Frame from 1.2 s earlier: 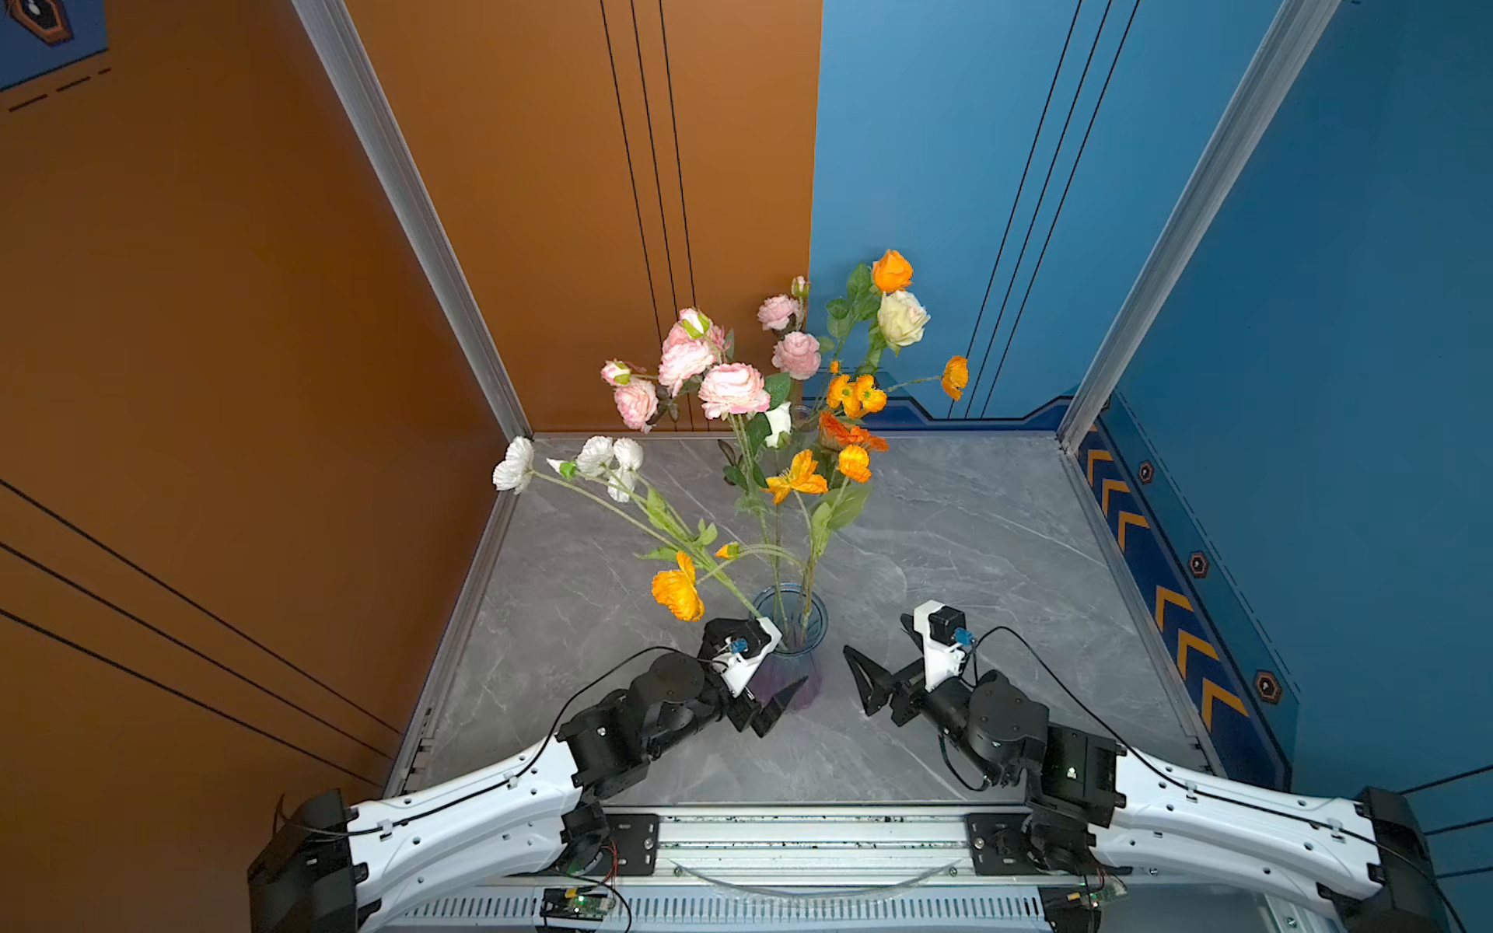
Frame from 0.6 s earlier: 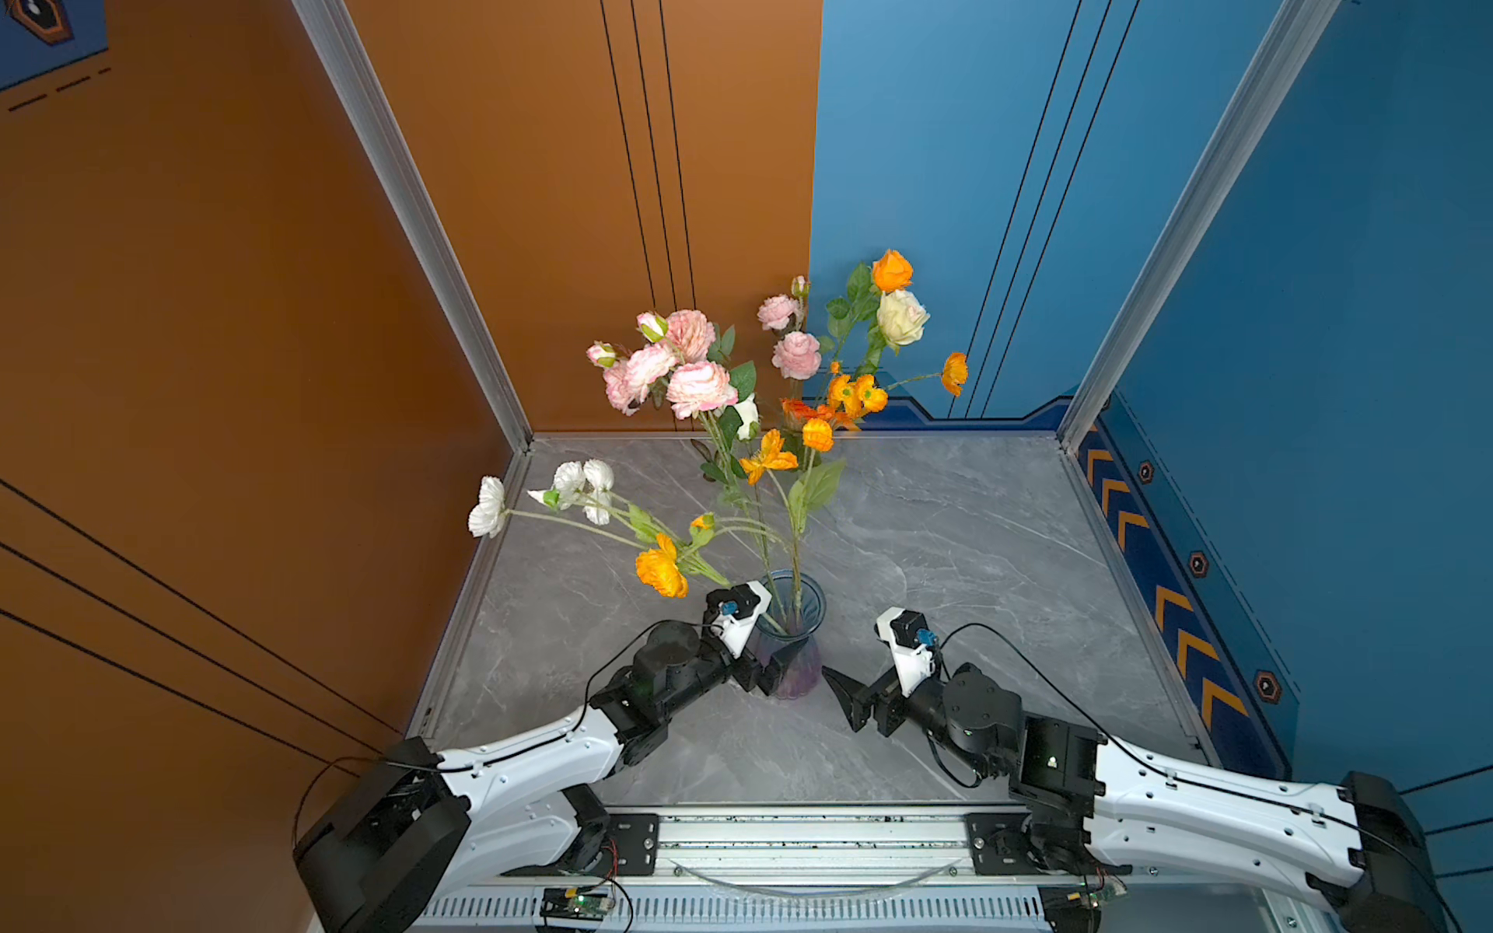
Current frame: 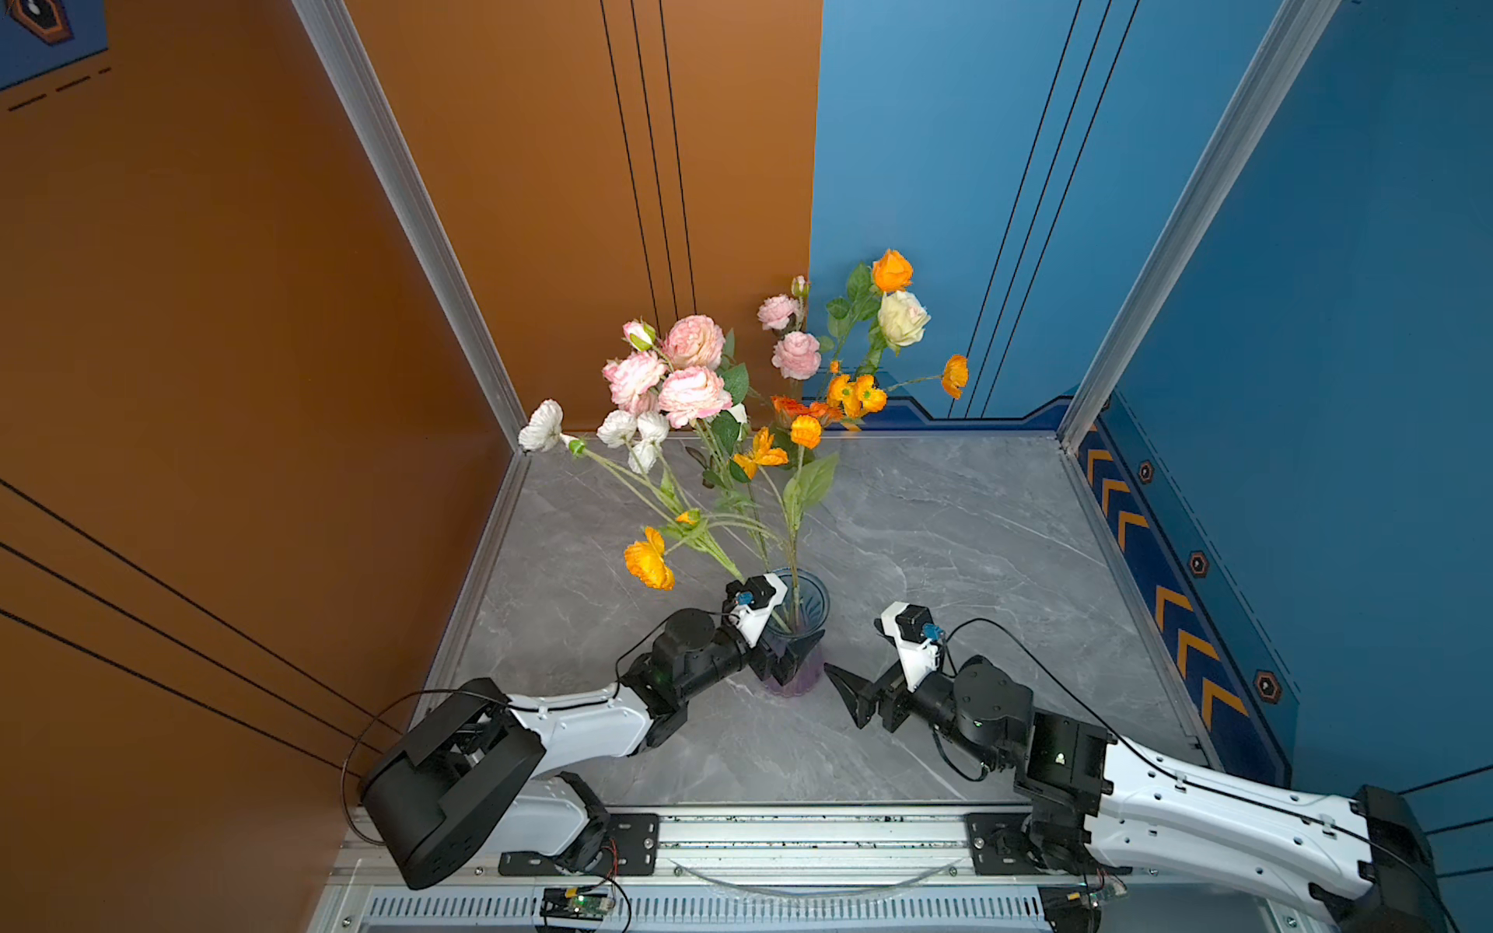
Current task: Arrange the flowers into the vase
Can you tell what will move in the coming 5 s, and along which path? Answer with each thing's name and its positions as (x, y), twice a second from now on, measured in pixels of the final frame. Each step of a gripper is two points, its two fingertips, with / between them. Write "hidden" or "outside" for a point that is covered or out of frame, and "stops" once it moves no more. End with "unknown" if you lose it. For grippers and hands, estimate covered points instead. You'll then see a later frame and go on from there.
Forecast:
purple-blue glass flower vase: (791, 637) (795, 632) (787, 629) (757, 621) (675, 551) (586, 503) (577, 486) (620, 478) (646, 472) (654, 467) (658, 466)
robot's left gripper: (780, 584)/(821, 631) (789, 578)/(827, 623) (794, 585)/(822, 619) (769, 579)/(799, 619) (671, 506)/(714, 533) (549, 453)/(602, 459) (543, 436)/(588, 436) (607, 433)/(643, 439) (631, 425)/(665, 435) (630, 412)/(677, 426) (623, 429)/(673, 442)
robot's right gripper: (826, 667)/(874, 625) (840, 656)/(887, 617) (841, 657)/(887, 619) (818, 647)/(864, 607) (790, 637)/(834, 590) (786, 645)/(828, 598) (791, 647)/(832, 601) (795, 639)/(837, 599) (797, 621)/(839, 590) stops

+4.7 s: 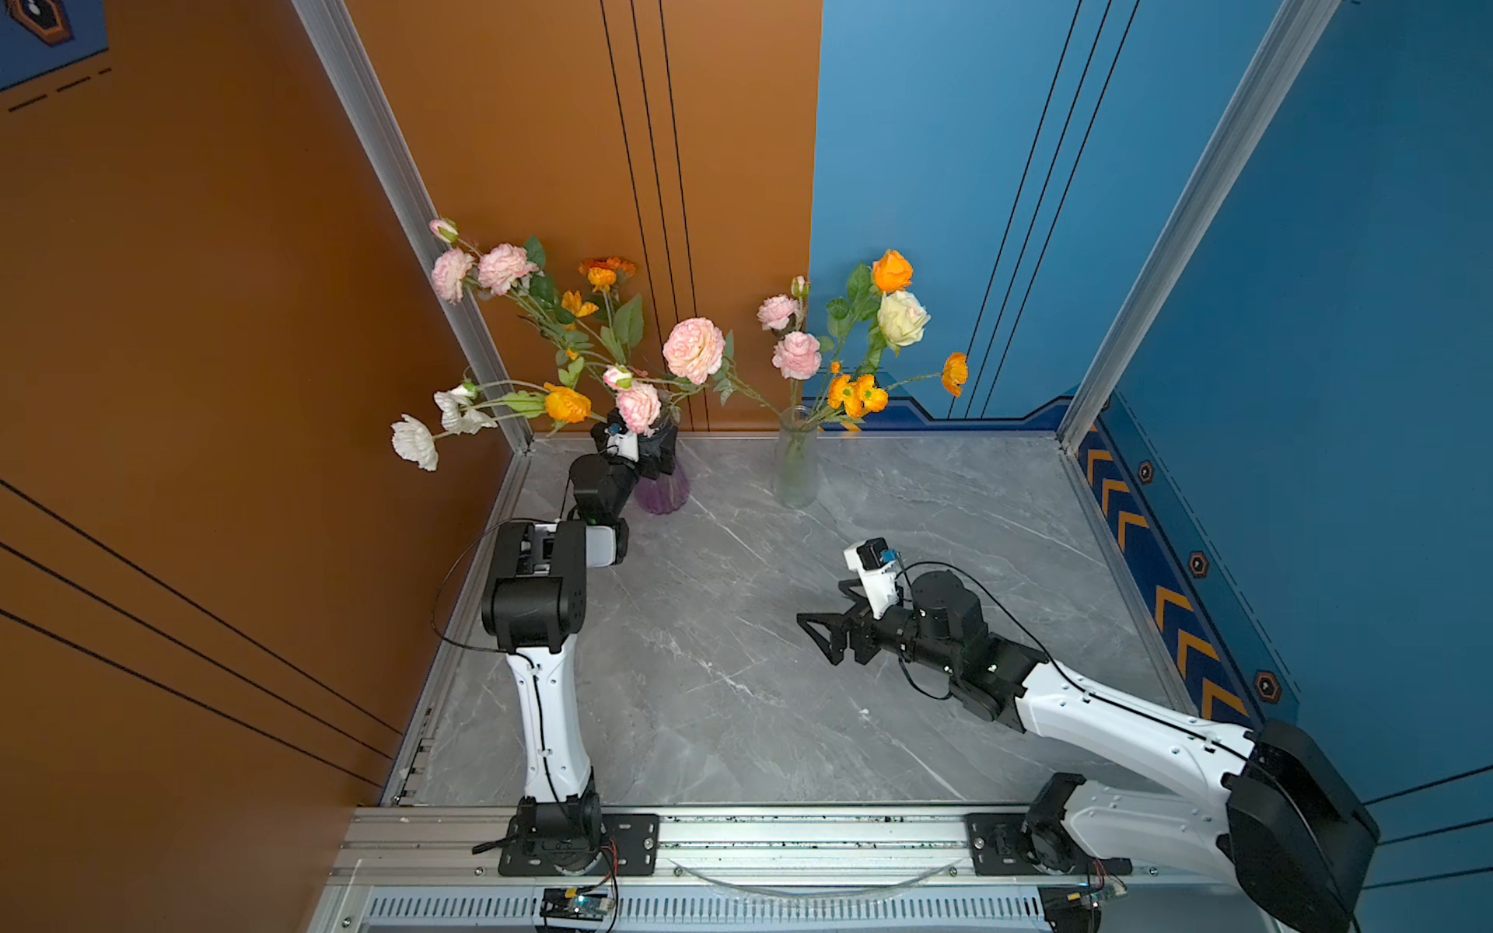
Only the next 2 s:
robot's left gripper: (627, 408)/(676, 423) (621, 451)/(672, 463) (597, 524)/(662, 520) (553, 600)/(614, 586) (586, 574)/(644, 574)
robot's right gripper: (799, 618)/(839, 587) (809, 618)/(850, 587) (899, 603)/(949, 602) (1011, 597)/(1065, 625) (993, 600)/(1053, 614)

